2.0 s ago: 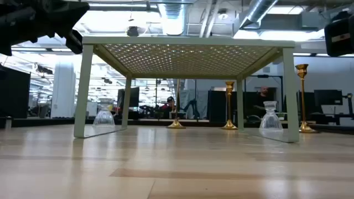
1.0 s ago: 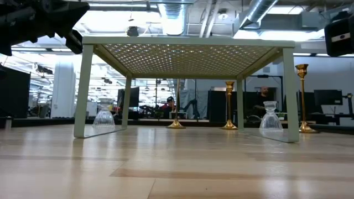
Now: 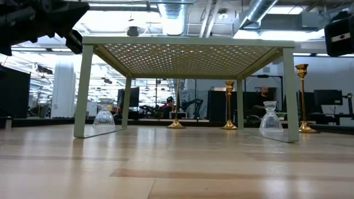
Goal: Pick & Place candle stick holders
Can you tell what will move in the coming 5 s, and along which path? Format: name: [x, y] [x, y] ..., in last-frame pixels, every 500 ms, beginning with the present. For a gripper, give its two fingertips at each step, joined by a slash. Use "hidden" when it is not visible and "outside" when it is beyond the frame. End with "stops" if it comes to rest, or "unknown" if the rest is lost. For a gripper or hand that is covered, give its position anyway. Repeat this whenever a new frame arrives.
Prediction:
robot's left gripper: [89, 7]/[88, 7] [89, 7]/[88, 6] [89, 7]/[89, 7] [89, 7]/[89, 6] [93, 11]/[92, 10] [102, 7]/[102, 7] [144, 11]/[144, 11] [146, 6]/[146, 6] [120, 39]/[123, 39] [105, 62]/[113, 58] [101, 79]/[110, 75]
robot's right gripper: outside outside outside/[351, 20] outside/[340, 16] outside/[333, 20] outside/[332, 28] outside/[328, 30] outside/[328, 30] [353, 15]/[321, 32] [347, 17]/[317, 34] [347, 17]/[317, 35]

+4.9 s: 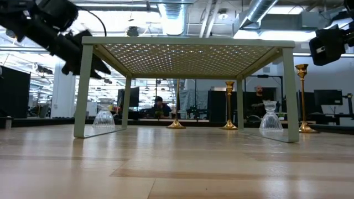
clear ribbed glass candle holder: [104, 114] [104, 114] [104, 114] [104, 114] [104, 114] [105, 114] [105, 115] [106, 116] [106, 116] [109, 103] [113, 82]
robot's left gripper: [101, 76]/[110, 72] [96, 90]/[105, 88] [92, 95]/[102, 93] [94, 95]/[104, 92] [99, 99]/[109, 96] [99, 97]/[112, 96] [102, 102]/[115, 100] [106, 102]/[119, 100] [108, 105]/[118, 104] [112, 104]/[117, 104] [115, 95]/[120, 94]
robot's right gripper: [347, 17]/[317, 34] [341, 18]/[314, 37] [334, 21]/[309, 39] [334, 21]/[309, 39] [334, 21]/[309, 39] [327, 24]/[305, 41] [319, 28]/[301, 43] [319, 28]/[301, 43] [319, 28]/[301, 43] [319, 28]/[301, 43] [314, 30]/[298, 45]

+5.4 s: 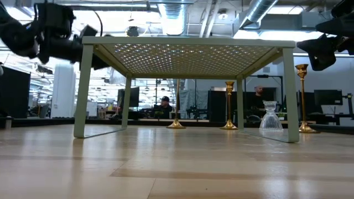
clear ribbed glass candle holder: [117, 65] [137, 35] [150, 26] [150, 38] [149, 49] [148, 50] stops
robot's left gripper: [119, 58]/[123, 56] [139, 22]/[143, 18] [153, 16]/[155, 11] [151, 34]/[154, 29] [155, 47]/[158, 43] [153, 45]/[157, 41] [153, 46]/[157, 41] [154, 45]/[158, 39] [151, 51]/[156, 46] [151, 46]/[154, 43] [150, 46]/[153, 42]

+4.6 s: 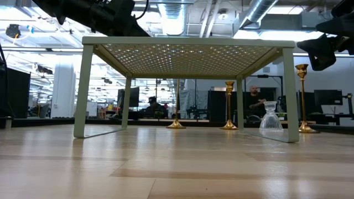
robot's left gripper: [151, 45]/[154, 41] [150, 46]/[154, 42] [142, 45]/[148, 37] [116, 24]/[114, 1] outside outside outside outside [8, 21]/outside outside outside

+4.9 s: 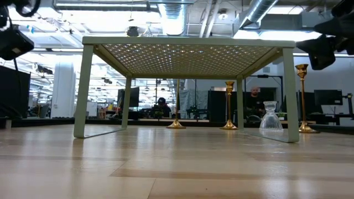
amber ribbed glass candle holder: hidden hidden hidden hidden hidden hidden hidden hidden hidden [101, 1] [120, 5]
robot's left gripper: outside outside outside outside outside outside outside [13, 2]/outside outside outside outside
robot's right gripper: [312, 30]/[297, 44] [308, 33]/[294, 47] [304, 36]/[292, 48] [302, 38]/[291, 49] stops

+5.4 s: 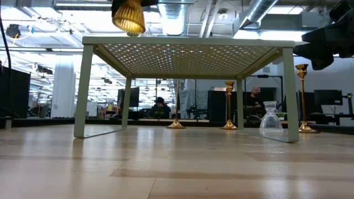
amber ribbed glass candle holder: [130, 14] [134, 21] [138, 28] [141, 34] [143, 37] [145, 36] [145, 35] [143, 36] [142, 36] stops
robot's left gripper: outside [161, 17]/[165, 8] [163, 20]/[168, 12] [168, 26]/[173, 19] [167, 29]/[172, 21] [167, 30]/[174, 18] [156, 24]/[162, 11] [155, 26]/[160, 17] [151, 22]/[155, 13] [147, 12]/outside outside
robot's right gripper: [300, 39]/[291, 49] [300, 39]/[291, 49] [300, 39]/[291, 50] [300, 39]/[291, 50] [300, 39]/[291, 50] [300, 39]/[291, 50] [300, 39]/[291, 50] [300, 39]/[291, 50] [300, 39]/[291, 50] [300, 39]/[291, 50] [292, 10]/[288, 27]

